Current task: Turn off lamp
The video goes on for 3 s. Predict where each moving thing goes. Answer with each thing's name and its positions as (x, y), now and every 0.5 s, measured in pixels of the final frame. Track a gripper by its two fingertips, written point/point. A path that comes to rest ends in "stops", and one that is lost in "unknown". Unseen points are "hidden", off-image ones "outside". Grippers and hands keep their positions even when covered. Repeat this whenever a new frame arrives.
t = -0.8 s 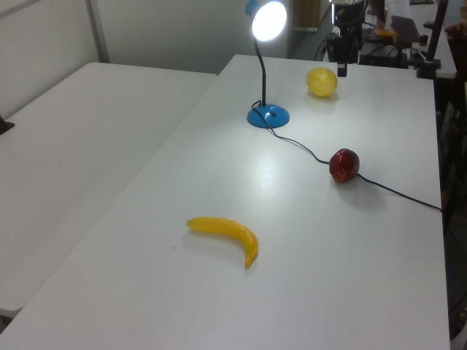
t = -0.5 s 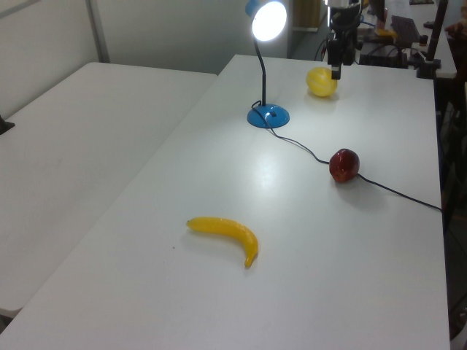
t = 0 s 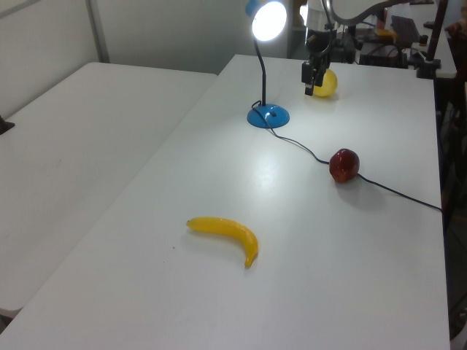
gripper: (317, 86)/(308, 95) (290, 91)/(287, 92) (272, 101)/(269, 102) (269, 108)/(266, 109) (270, 113)/(267, 114) (276, 124)/(274, 125) (293, 112)/(290, 113)

